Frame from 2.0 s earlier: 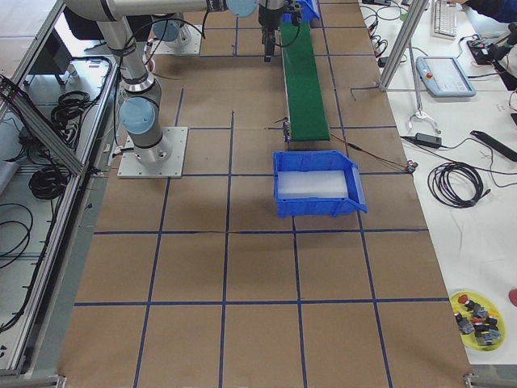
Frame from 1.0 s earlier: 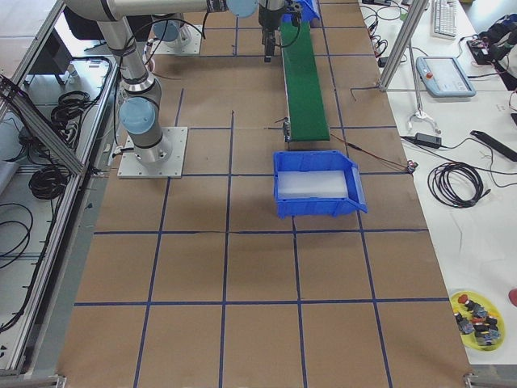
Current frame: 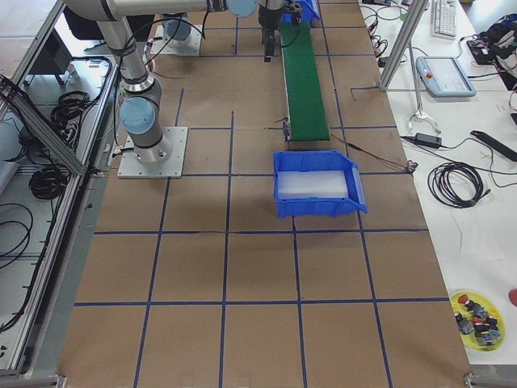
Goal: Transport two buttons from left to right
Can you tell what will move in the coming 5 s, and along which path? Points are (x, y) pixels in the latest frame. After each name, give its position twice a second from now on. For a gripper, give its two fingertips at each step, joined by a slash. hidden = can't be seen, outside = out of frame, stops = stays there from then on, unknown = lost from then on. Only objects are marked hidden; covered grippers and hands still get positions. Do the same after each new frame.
robot's left gripper: outside outside outside outside outside/(273, 3) outside/(275, 8) (273, 5)/(273, 14) (274, 6)/(274, 13) (274, 7)/(274, 11) outside outside

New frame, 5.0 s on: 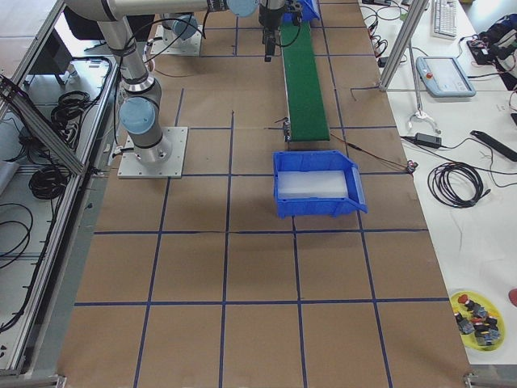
yellow push button: hidden hidden hidden (296, 28) (295, 33) (295, 36) (296, 40) (297, 42) (297, 45) (298, 48) (298, 51)
robot's left gripper: outside outside (301, 17)/(301, 21) (297, 28)/(297, 32) (295, 31)/(296, 35) (300, 17)/(302, 27) outside/(299, 5) outside outside outside outside

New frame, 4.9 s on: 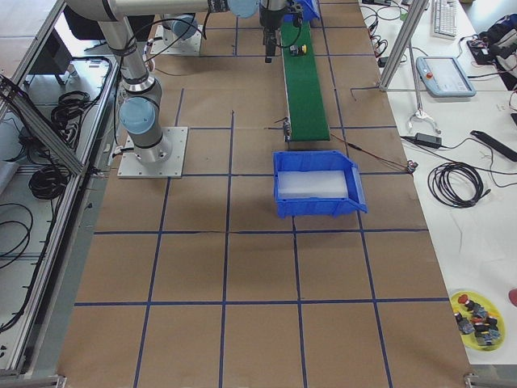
yellow push button: (298, 50) (298, 53) (299, 56) (299, 59) (300, 61) (300, 64) (300, 68) (300, 71) (301, 74) (302, 77) (302, 81)
robot's left gripper: outside outside/(293, 2) (290, 3)/(291, 11) (290, 5)/(291, 12) (291, 6)/(292, 10) outside/(294, 1) outside outside outside outside (300, 2)/(302, 6)

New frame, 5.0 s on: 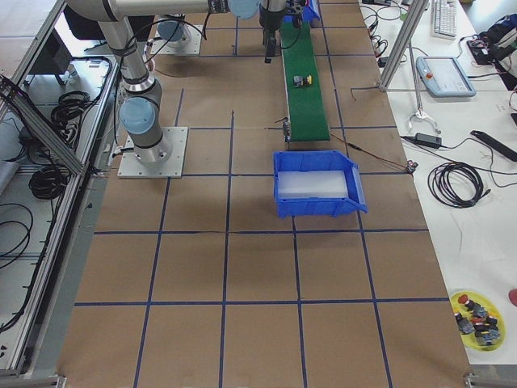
yellow push button: (302, 81) (303, 84) (303, 88) (304, 91) (305, 95) (305, 99) (306, 102) (306, 106) (307, 110) (310, 109) (312, 107)
robot's left gripper: (300, 2)/(302, 6) (299, 19)/(301, 23) (296, 26)/(298, 30) (297, 21)/(301, 30) (296, 6)/(301, 16) outside/(285, 3) outside stops
robot's right gripper: (265, 46)/(267, 62) (265, 46)/(267, 63) (265, 46)/(267, 63) (265, 46)/(267, 63) (272, 49)/(274, 66) (293, 68)/(295, 84) (309, 81)/(310, 98) (311, 90)/(313, 107) (309, 98)/(311, 114) (305, 102)/(306, 117) (305, 111)/(306, 118)

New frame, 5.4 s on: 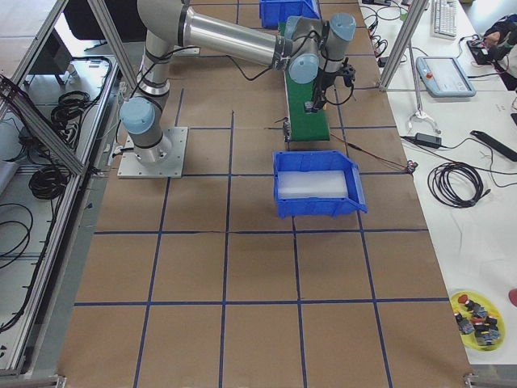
yellow push button: (314, 106) (312, 128) (310, 150) (308, 170) (304, 177) (299, 184) (296, 189) stops
red push button: hidden hidden hidden (301, 64) (301, 67) (302, 71) (302, 73) hidden hidden (304, 85) (304, 87)
robot's right gripper: (312, 105)/(313, 112) (318, 123)/(320, 132) (310, 153)/(312, 162) (306, 168)/(307, 177) (300, 177)/(300, 186) (296, 183)/(296, 192) (295, 177)/(294, 195) (304, 168)/(304, 189) (314, 134)/(316, 155) (313, 87)/(317, 104) (305, 69)/(309, 84)

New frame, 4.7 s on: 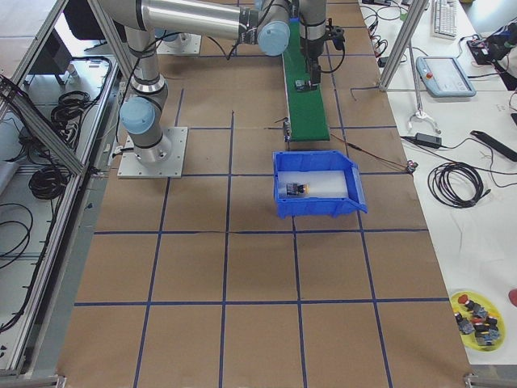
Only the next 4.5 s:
red push button: (304, 85) (304, 88) (305, 92) (305, 95) (306, 99) (306, 102) (307, 105) (311, 107) (316, 114) (321, 126)
robot's right gripper: (309, 73)/(313, 89) (303, 70)/(307, 86) (300, 79)/(303, 95) (304, 83)/(306, 100) (308, 87)/(308, 104) (307, 91)/(306, 107) (303, 97)/(302, 112) (304, 106)/(304, 113) (313, 109)/(314, 116) (316, 123)/(318, 131)

